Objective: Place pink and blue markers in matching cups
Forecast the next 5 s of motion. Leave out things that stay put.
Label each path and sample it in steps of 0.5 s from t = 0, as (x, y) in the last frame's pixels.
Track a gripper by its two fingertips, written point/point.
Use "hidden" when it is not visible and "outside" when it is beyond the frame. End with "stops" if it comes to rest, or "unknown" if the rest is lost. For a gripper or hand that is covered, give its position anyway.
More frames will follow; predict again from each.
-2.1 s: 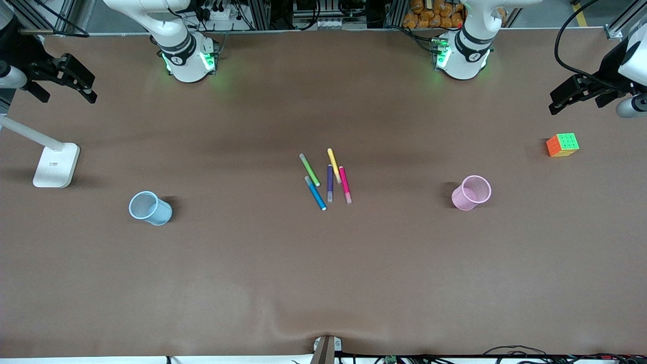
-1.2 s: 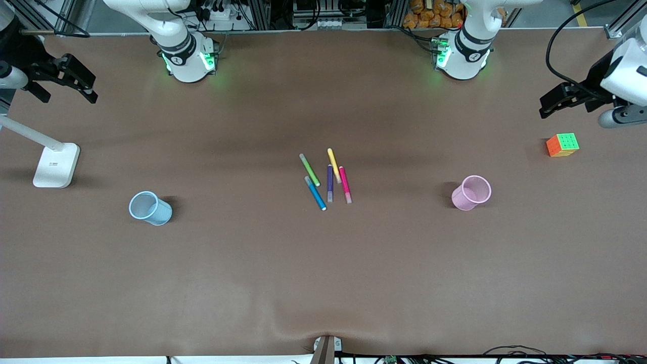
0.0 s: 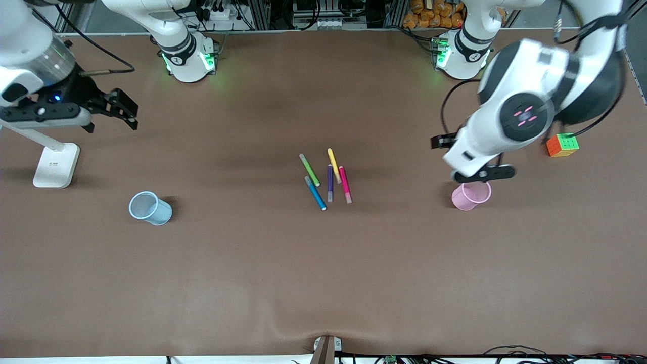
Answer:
robot's left gripper: (441, 146)/(476, 141) (416, 161)/(448, 156) (420, 164)/(453, 158) (418, 165)/(451, 160) (383, 159)/(413, 159) (375, 160)/(405, 158) (367, 170)/(395, 165) (349, 191)/(374, 184) (343, 195)/(364, 189) (343, 196)/(358, 191) (345, 195)/(356, 191)
robot's right gripper: (95, 130)/(135, 127) (132, 150)/(170, 147) (166, 166)/(202, 160) (210, 172)/(243, 162) (237, 183)/(267, 171) (250, 196)/(278, 185) (269, 203)/(295, 193) (278, 203)/(303, 193) (294, 202)/(319, 191) (299, 204)/(323, 194) (306, 203)/(320, 197)

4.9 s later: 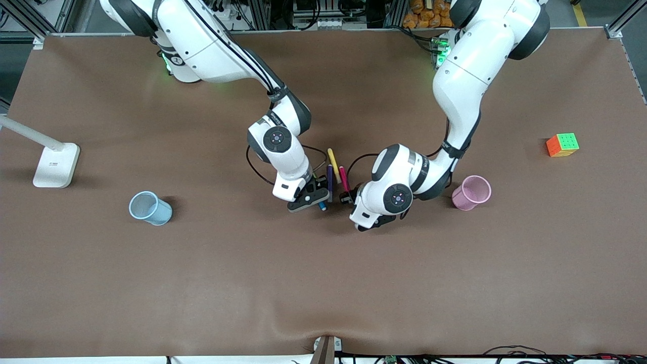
blue marker: (315, 193) (313, 194) (314, 196) hidden hidden hidden hidden (145, 208) (139, 206) (144, 207) (147, 208)
pink marker: (345, 185) (348, 185) (347, 187) (359, 190) (375, 194) (402, 200) (429, 182) (452, 174) (473, 175) (489, 185) (503, 195)
robot's left gripper: (345, 195)/(356, 191) (348, 195)/(353, 193) (347, 196)/(353, 194) (359, 200)/(365, 198) (376, 207)/(382, 205) (404, 213)/(410, 211) (433, 191)/(440, 189) (460, 184)/(468, 181) (478, 186)/(486, 183) (503, 196)/(512, 193) (496, 205)/(504, 203)
robot's right gripper: (305, 203)/(320, 197) (309, 204)/(318, 200) (313, 205)/(318, 203) (299, 202)/(303, 199) (248, 199)/(252, 196) (201, 201)/(205, 198) (153, 202)/(158, 198) (134, 200)/(139, 196) (132, 201)/(136, 198) (136, 203)/(140, 200) (141, 203)/(145, 200)

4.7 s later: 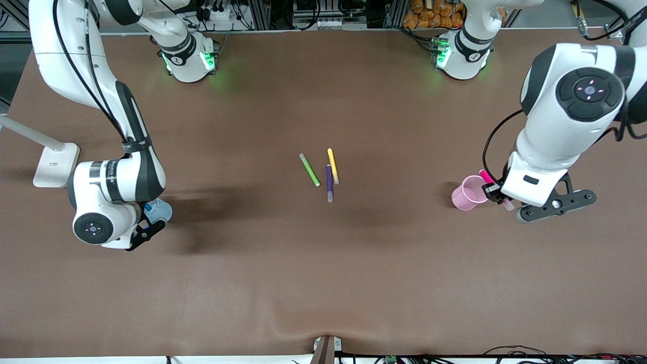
pink marker: (496, 190) (508, 199) (509, 197) (498, 181) (492, 175) (494, 178) (497, 184) (492, 190) (485, 194) (480, 193) (479, 192)
robot's left gripper: (501, 202)/(509, 199) (506, 211)/(514, 208) (514, 207)/(521, 205) (506, 189)/(513, 185) (497, 182)/(503, 178) (500, 186)/(506, 182) (504, 191)/(509, 188) (498, 198)/(503, 195) (493, 199)/(498, 196) (485, 203)/(502, 192) (496, 205)/(521, 187)
robot's right gripper: (139, 203)/(143, 200) (141, 203)/(146, 199) (139, 205)/(147, 199) (134, 213)/(148, 203) (112, 215)/(138, 200) (91, 199)/(125, 186) (83, 187)/(119, 179) (69, 173)/(108, 169) (55, 158)/(95, 154) (46, 143)/(88, 140) (31, 129)/(74, 125)

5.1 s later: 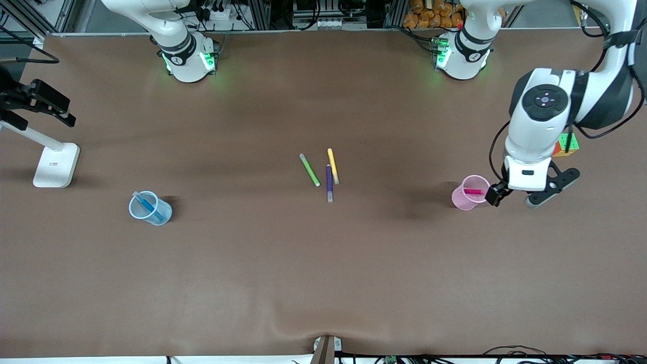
robot's left gripper: (498, 204)/(524, 186) (514, 192)/(545, 174) (530, 175)/(568, 163) (535, 165)/(576, 158) (527, 158)/(568, 153) (533, 146)/(575, 141) (541, 139)/(584, 134) (559, 137)/(601, 129) (561, 116)/(603, 107) (560, 104)/(604, 100) (560, 100)/(605, 98)

